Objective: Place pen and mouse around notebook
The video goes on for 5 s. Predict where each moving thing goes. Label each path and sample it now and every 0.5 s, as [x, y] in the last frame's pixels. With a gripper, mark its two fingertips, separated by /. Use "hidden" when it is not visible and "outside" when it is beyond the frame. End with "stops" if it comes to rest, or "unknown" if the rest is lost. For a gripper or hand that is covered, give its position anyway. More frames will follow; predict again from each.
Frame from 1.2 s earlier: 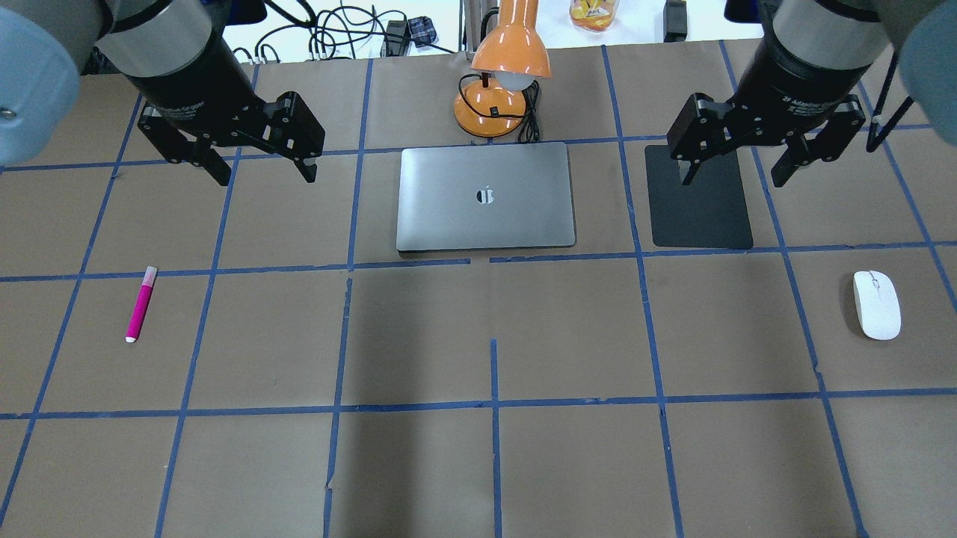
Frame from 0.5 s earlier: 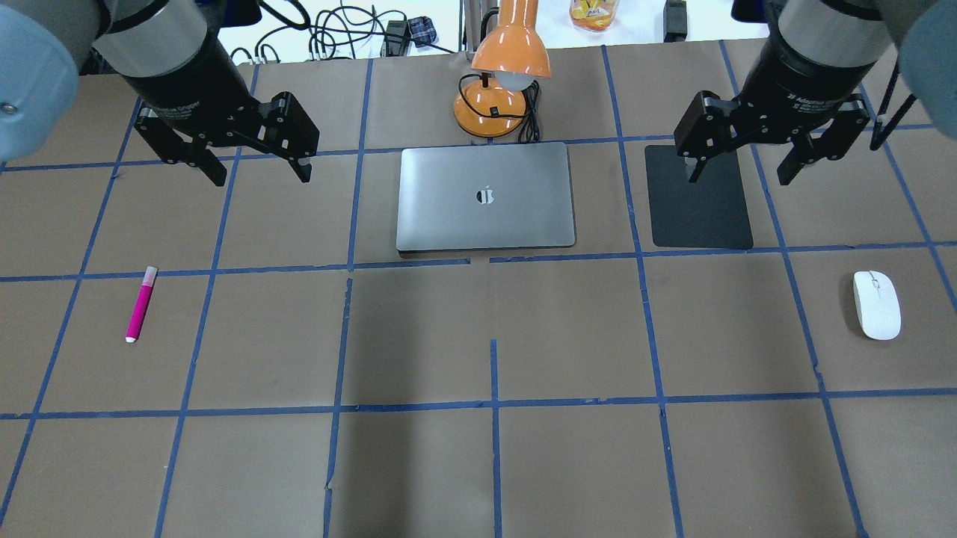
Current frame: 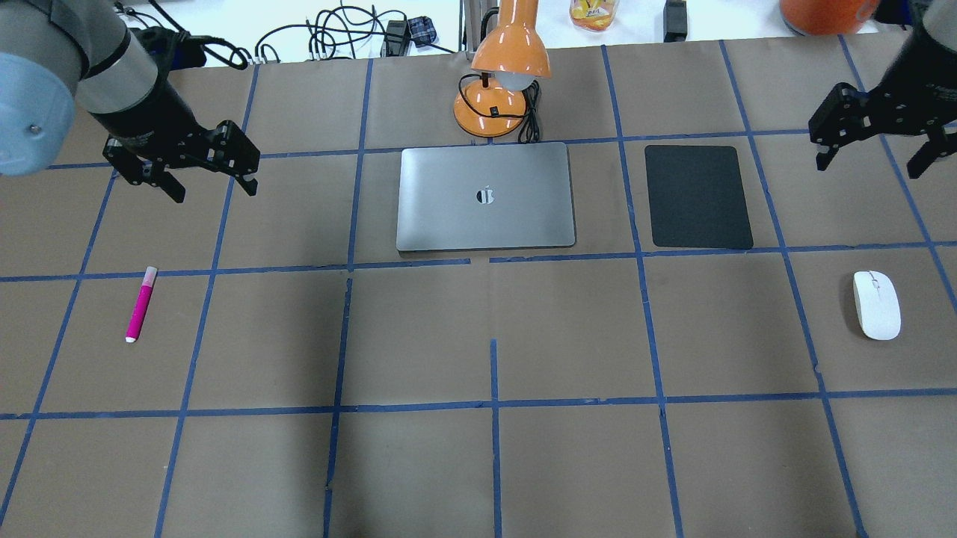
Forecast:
pink pen: [141, 305] [141, 305] [141, 305] [141, 305] [138, 305] [139, 296] [175, 277] [277, 277] [391, 304] [466, 311] [486, 311]
robot's left gripper: [186, 198]/[252, 191] [148, 237]/[202, 235] [114, 283]/[162, 284] [121, 301]/[152, 302] [137, 303]/[144, 304] [135, 294]/[143, 294] [166, 275]/[175, 273] [273, 272]/[281, 267] [385, 302]/[390, 295] [464, 314]/[467, 306] [484, 312]/[486, 304]
robot's right gripper: [822, 166]/[908, 173] [879, 196]/[955, 205] [867, 239]/[935, 250] [866, 262]/[929, 276] [852, 281]/[912, 295] [847, 286]/[907, 300] [845, 288]/[903, 300] [847, 294]/[905, 305] [851, 303]/[907, 313] [852, 305]/[903, 314] [859, 305]/[899, 313]

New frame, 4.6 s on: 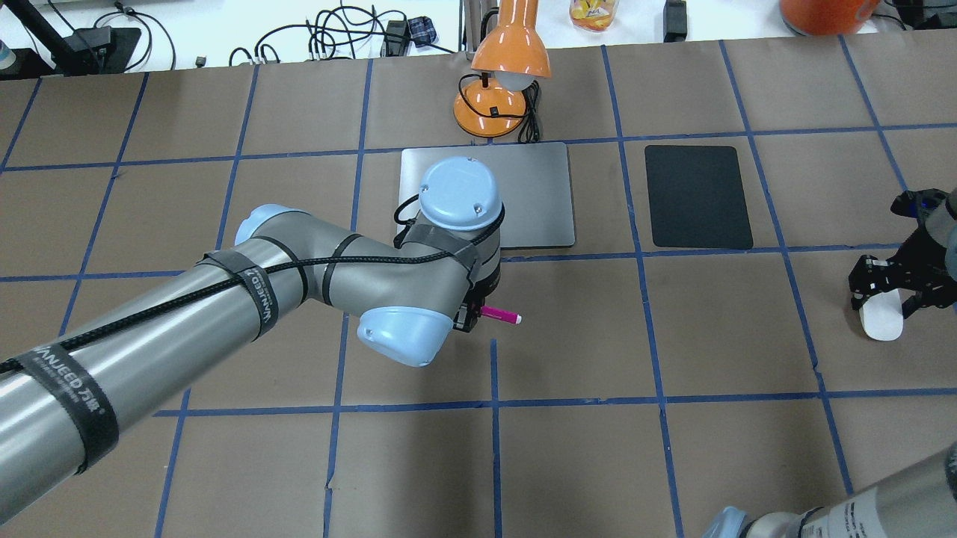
white computer mouse: [879, 306] [885, 301] [884, 283] [860, 244] [804, 210] [748, 175] [714, 168] [699, 179] stops
robot's left gripper: [474, 312]/[476, 304] [485, 311]/[488, 301] [465, 304]/[482, 263] [377, 257]/[428, 221] [314, 199]/[388, 193] [284, 181]/[356, 195] [248, 175]/[323, 184] [246, 184]/[320, 192] stops
robot's right gripper: [854, 306]/[901, 314] [860, 305]/[900, 312] [866, 286]/[907, 293] [837, 238]/[877, 241] [784, 193]/[823, 196] [723, 158]/[759, 161] [683, 170]/[716, 175] [674, 180]/[707, 185] [667, 171]/[718, 177] [676, 145]/[738, 150] [673, 146]/[749, 149]

